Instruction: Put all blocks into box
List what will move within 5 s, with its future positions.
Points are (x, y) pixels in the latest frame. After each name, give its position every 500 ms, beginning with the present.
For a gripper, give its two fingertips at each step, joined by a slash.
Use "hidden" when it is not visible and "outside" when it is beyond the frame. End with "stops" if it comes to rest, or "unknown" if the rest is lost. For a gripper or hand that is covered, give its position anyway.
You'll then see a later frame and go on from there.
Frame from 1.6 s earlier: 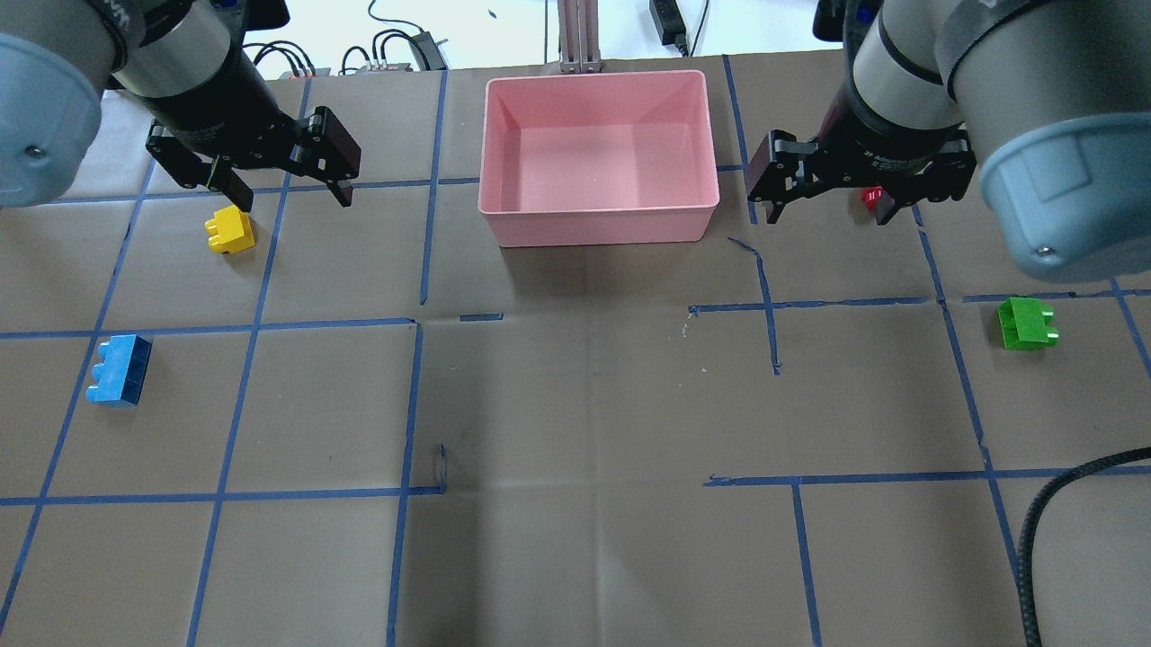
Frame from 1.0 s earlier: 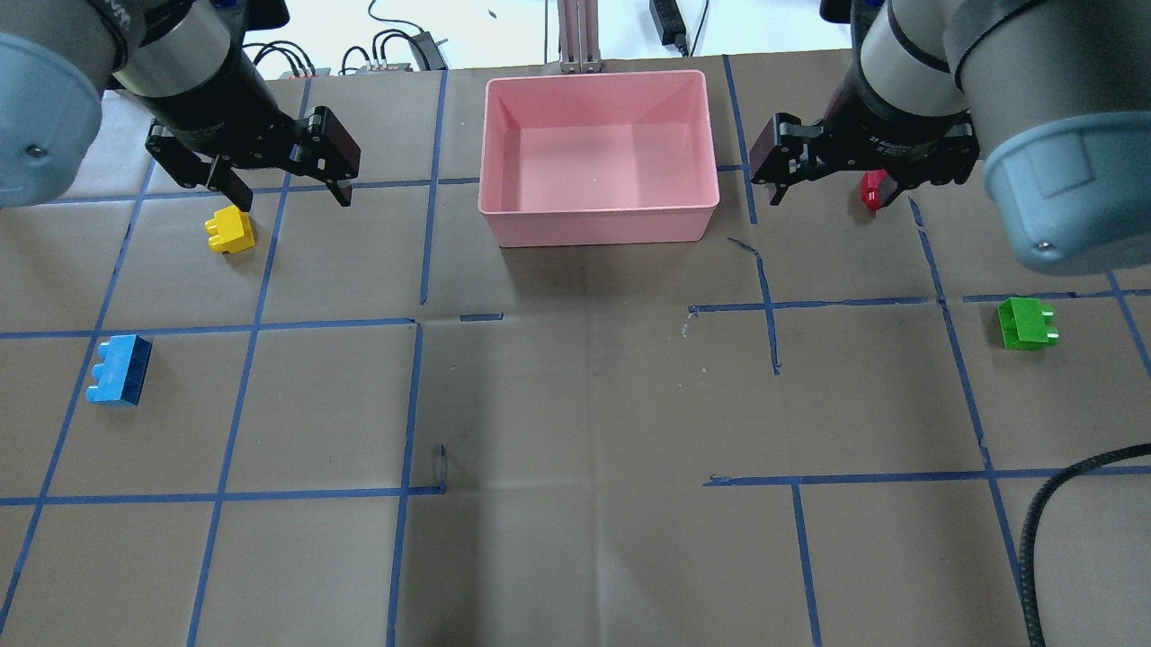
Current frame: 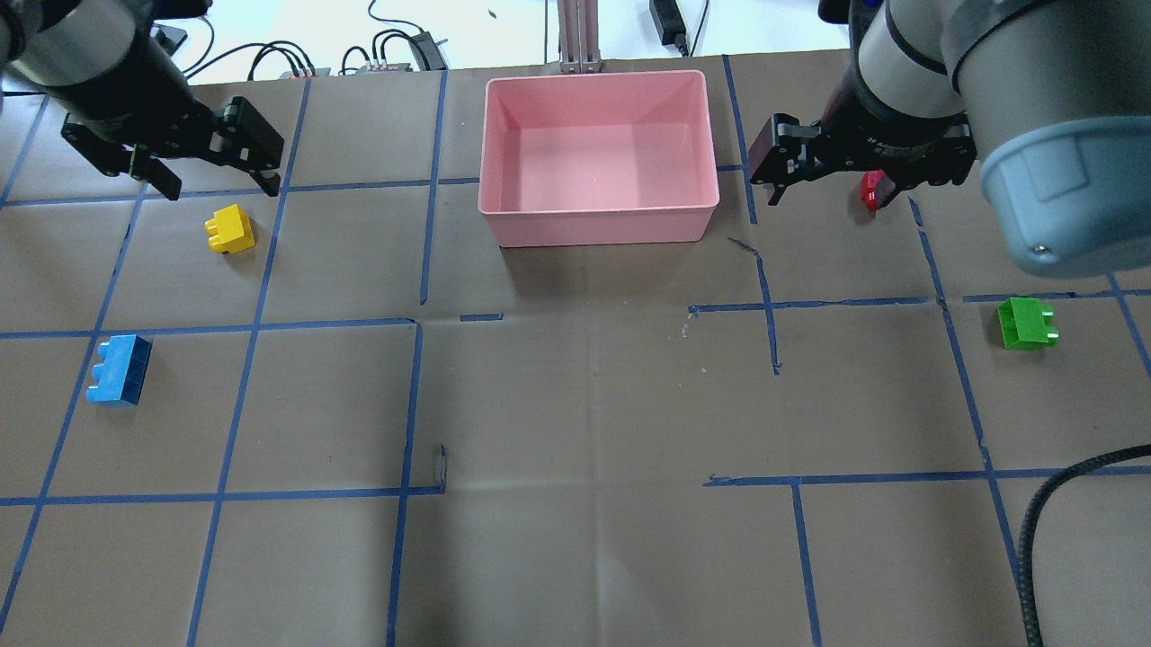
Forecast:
robot's left gripper: (183, 195)/(273, 191) (13, 232)/(101, 223) outside outside/(11, 308) (15, 340)/(80, 328) (60, 358)/(121, 347) (82, 360)/(141, 349) (93, 364)/(150, 353) (105, 360)/(155, 350) (117, 358)/(152, 350) (118, 344)/(137, 340)
robot's right gripper: (774, 196)/(872, 199) (784, 191)/(883, 194) (840, 178)/(940, 181) (914, 168)/(1015, 170) (996, 166)/(1098, 174) (1064, 230)/outside (1042, 260)/(1125, 270) (1011, 270)/(1083, 275) (990, 300)/(1058, 303) (1001, 313)/(1067, 315) (1003, 320)/(1069, 324)

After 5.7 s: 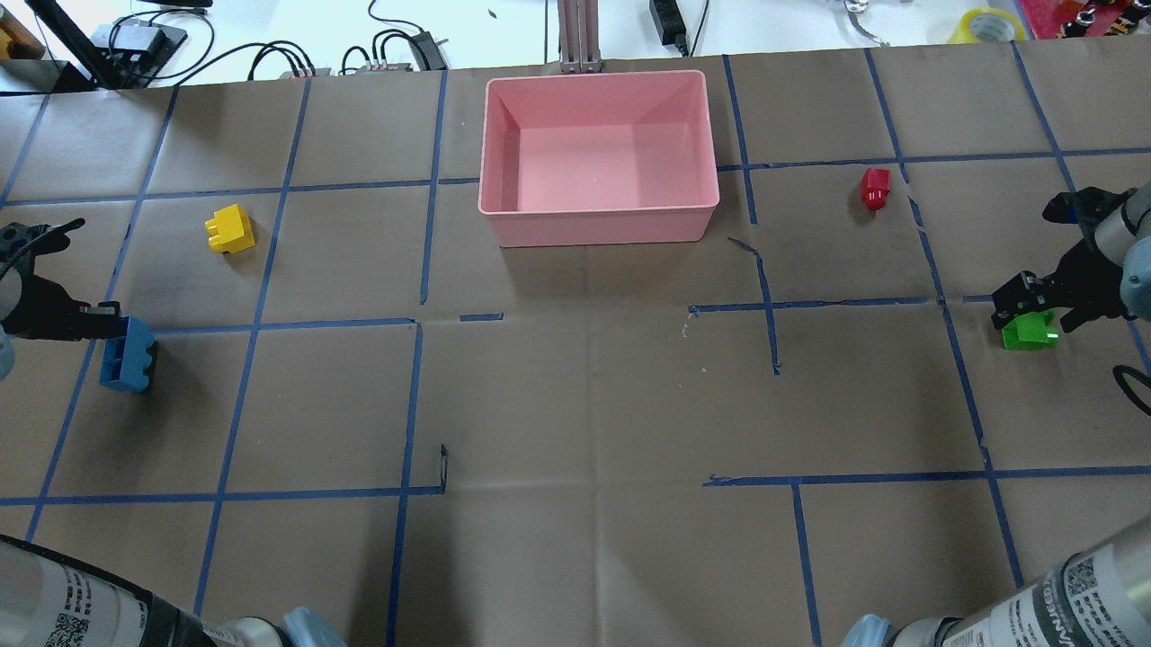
blue block: (128, 356) (97, 300) (67, 245) (220, 169) (381, 110) (505, 121) (531, 139) (545, 153) stops
green block: (1027, 323) (1029, 324) (1030, 325) (1058, 307) (1085, 276) (1089, 204) (1018, 149) (929, 118) (791, 94) (636, 97) (603, 102)
robot's left gripper: (128, 337)/(131, 337) (101, 306)/(103, 306) (70, 234)/(73, 233) (193, 141)/(196, 141) (378, 86)/(382, 85) (497, 105)/(500, 104) (513, 115)/(526, 113) (472, 88)/(529, 76) (337, 57)/(403, 38) (204, 72)/(271, 54) (114, 124)/(180, 106)
robot's right gripper: (997, 325)/(1060, 328) (998, 328)/(1058, 332) (1008, 334)/(1057, 336) (1021, 330)/(1065, 331) (1064, 287)/(1112, 287) (1070, 211)/(1121, 207) (992, 159)/(1039, 155) (905, 126)/(947, 129) (756, 97)/(797, 108) (613, 96)/(652, 112) (581, 103)/(620, 119)

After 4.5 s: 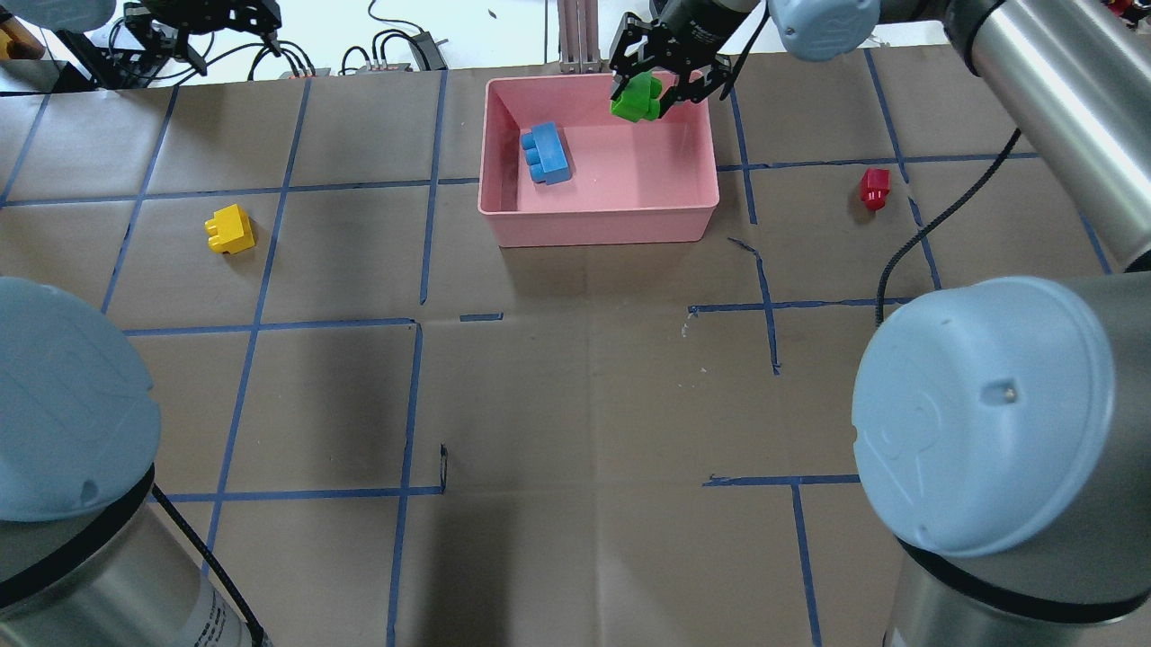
green block: (637, 97) (604, 102) (601, 145) (601, 178) stops
yellow block: (230, 230) (230, 230) (230, 230) (230, 230) (230, 230) (230, 230) (230, 230) (230, 231) (228, 233) (220, 227) (216, 188)
robot's left gripper: (207, 71)/(273, 53) (114, 123)/(180, 104) (143, 183)/(204, 159) (175, 223)/(232, 199) (188, 240)/(244, 217) (192, 237)/(246, 214) (200, 244)/(253, 222) (203, 243)/(254, 222) (213, 241)/(248, 227) (210, 239)/(245, 225) (190, 199)/(228, 188)
robot's right gripper: (614, 97)/(654, 113) (581, 103)/(620, 119) (574, 99)/(633, 123) (629, 96)/(692, 108) (718, 96)/(788, 104) (816, 110)/(885, 114) (869, 165)/(938, 159) (868, 193)/(933, 186) (855, 189)/(917, 187) (841, 193)/(901, 192) (843, 191)/(902, 190)

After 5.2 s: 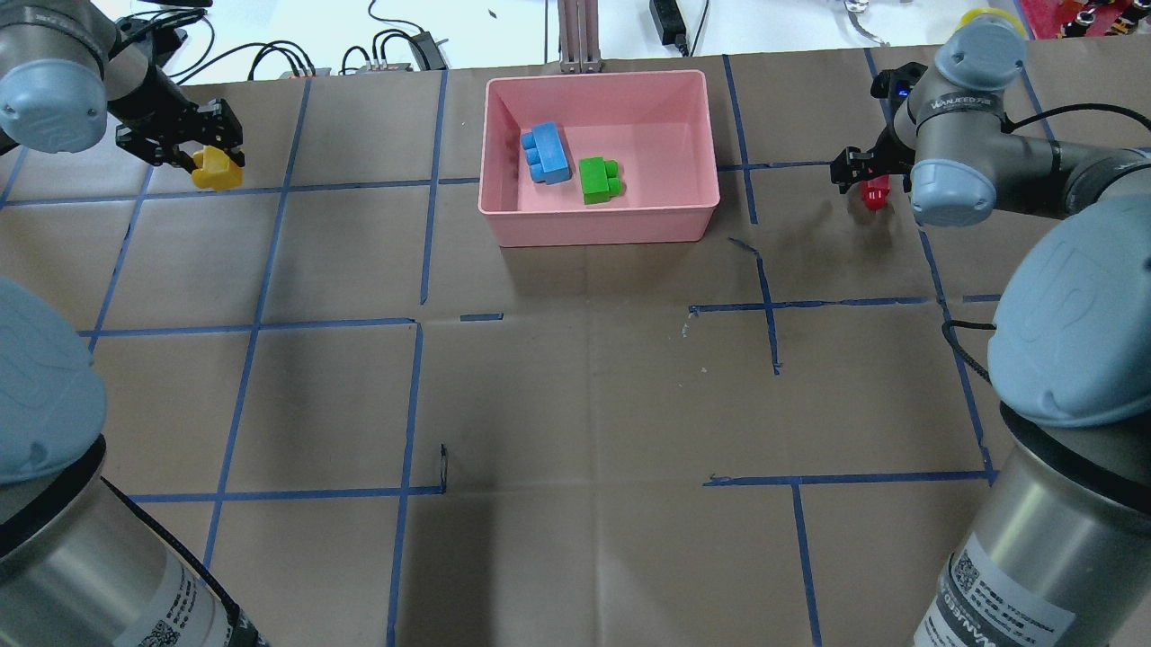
yellow block: (216, 169) (330, 91) (482, 91) (533, 117) (553, 145) stops
red block: (874, 189) (874, 189) (876, 187) (889, 163) (887, 143) (823, 125) (693, 119) (667, 146) (674, 180) (674, 192) (673, 192)
robot's left gripper: (204, 174)/(243, 163) (313, 94)/(353, 88) (467, 92)/(507, 86) (520, 120)/(559, 115) (492, 98)/(553, 92) (413, 75)/(485, 76) (320, 110)/(402, 113) (269, 172)/(352, 172) (246, 186)/(334, 184) (241, 187)/(330, 184) (255, 186)/(345, 186)
robot's right gripper: (844, 190)/(902, 189) (846, 192)/(896, 191) (861, 187)/(883, 186) (871, 162)/(894, 161) (871, 146)/(895, 146) (806, 128)/(831, 132) (667, 117)/(689, 129) (610, 116)/(631, 130) (606, 89)/(655, 121) (628, 75)/(688, 106) (677, 88)/(753, 95)

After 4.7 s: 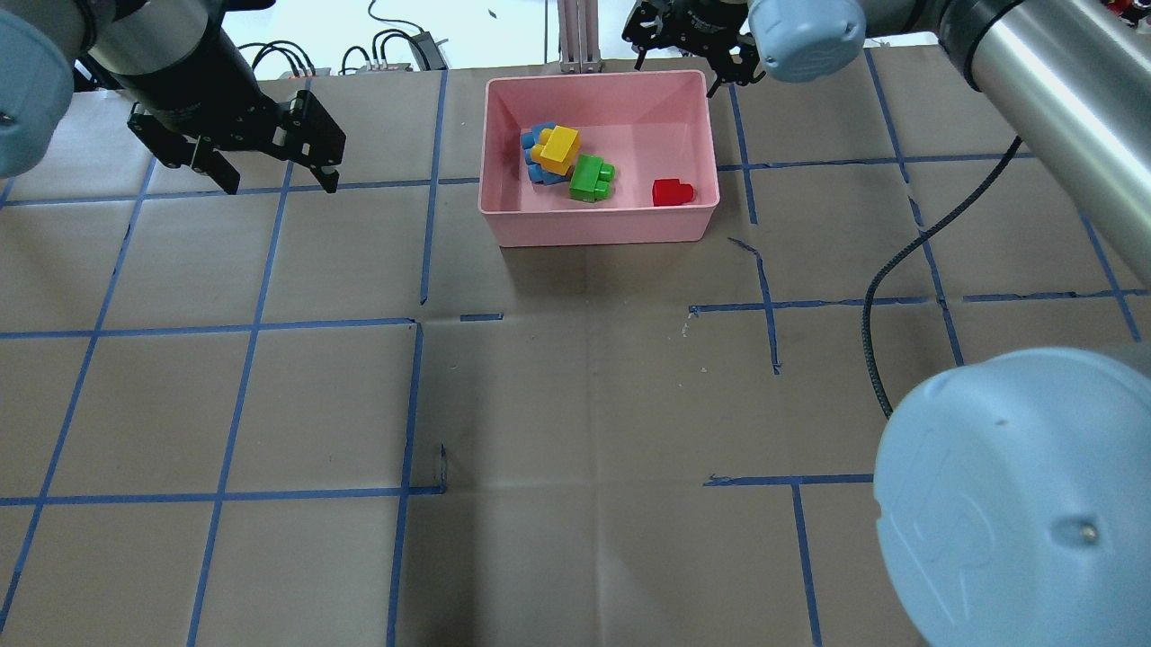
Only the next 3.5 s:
robot's right gripper: (644, 70)/(709, 95) (687, 106)/(768, 110) (718, 225)/(807, 228) (739, 249)/(830, 246) stops

